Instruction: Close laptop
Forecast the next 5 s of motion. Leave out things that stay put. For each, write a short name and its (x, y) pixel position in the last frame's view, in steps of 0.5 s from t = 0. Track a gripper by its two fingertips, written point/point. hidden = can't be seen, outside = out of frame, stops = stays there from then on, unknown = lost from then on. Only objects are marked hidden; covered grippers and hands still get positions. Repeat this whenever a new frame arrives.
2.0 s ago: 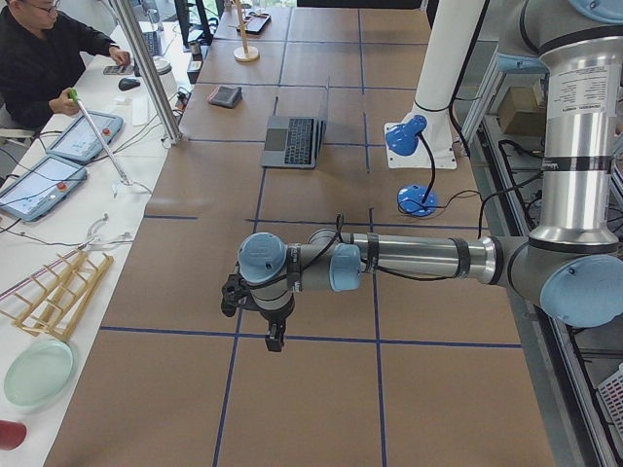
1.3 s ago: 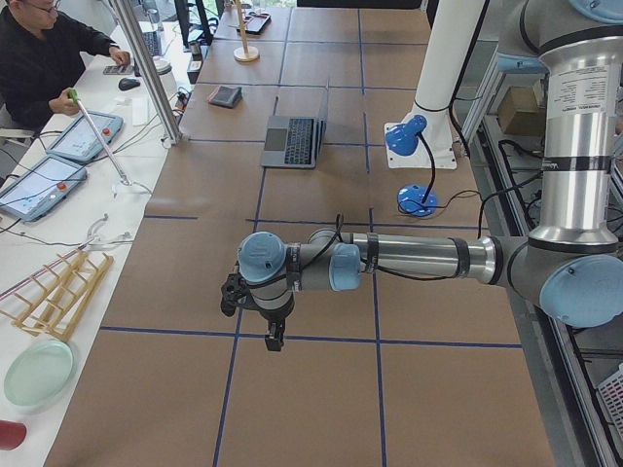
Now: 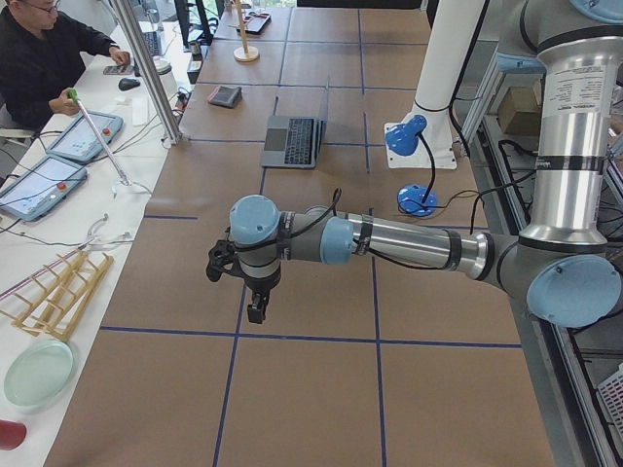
left gripper: (255, 323)/(257, 319) (262, 272)/(263, 269) (268, 222)/(270, 219) (282, 183)/(284, 180) (299, 149)/(301, 146) (317, 122)/(318, 119) (334, 119)/(335, 116) (347, 117)/(348, 115) (347, 120)/(348, 117) (347, 123)/(348, 120) (337, 123)/(338, 120)
right gripper: outside outside outside outside outside (312, 26)/(313, 24) (323, 40)/(324, 38) (333, 53)/(334, 51) (339, 68)/(340, 66) (345, 82)/(346, 80) (342, 88)/(343, 86)

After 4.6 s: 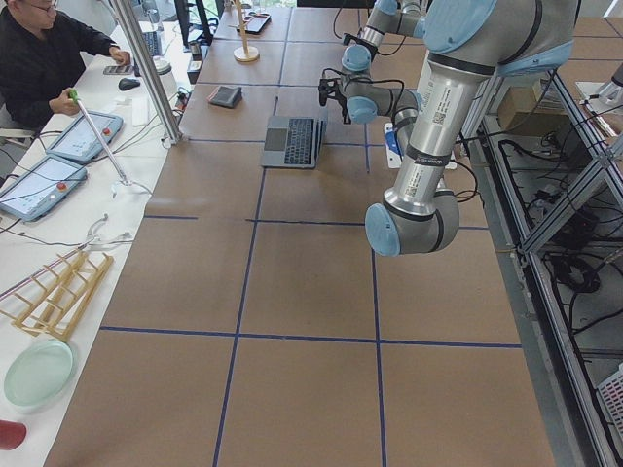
left gripper: (347, 124)/(348, 121) (334, 123)/(335, 120) (321, 122)/(322, 119) (315, 121)/(316, 118) (304, 123)/(305, 120) (288, 126)/(289, 123) (283, 130)/(284, 127) (278, 134)/(279, 131) (271, 140)/(272, 137) (268, 148)/(269, 145) (269, 151)/(270, 148)
right gripper: (347, 86)/(348, 84) (341, 88)/(341, 86) (334, 91)/(335, 89) (318, 91)/(319, 90) (304, 91)/(305, 90) (294, 91)/(295, 90) (285, 96)/(286, 94) (277, 101)/(278, 99) (271, 109)/(272, 107) (267, 106)/(268, 104) (264, 100)/(265, 98)

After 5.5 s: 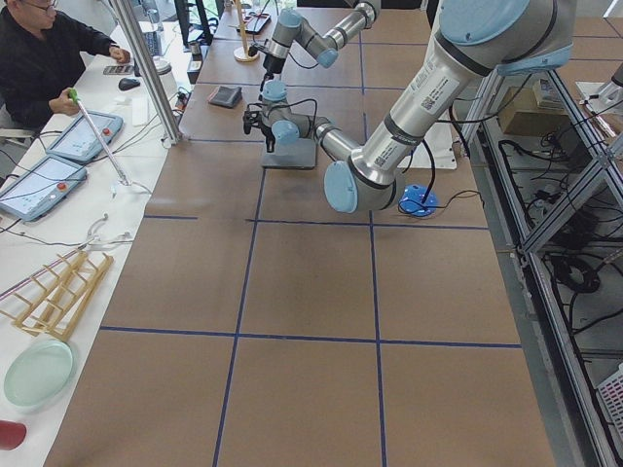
left gripper: (270, 153)/(271, 150) (265, 164)/(266, 160) (260, 174)/(261, 171) (254, 216)/(256, 212) (248, 291)/(251, 287) (257, 323)/(261, 319) (269, 342)/(273, 339) stops
right gripper: (262, 93)/(263, 91) (279, 74)/(281, 72) (297, 54)/(298, 52) (309, 35)/(311, 33) (315, 16)/(317, 14) outside outside outside outside outside outside

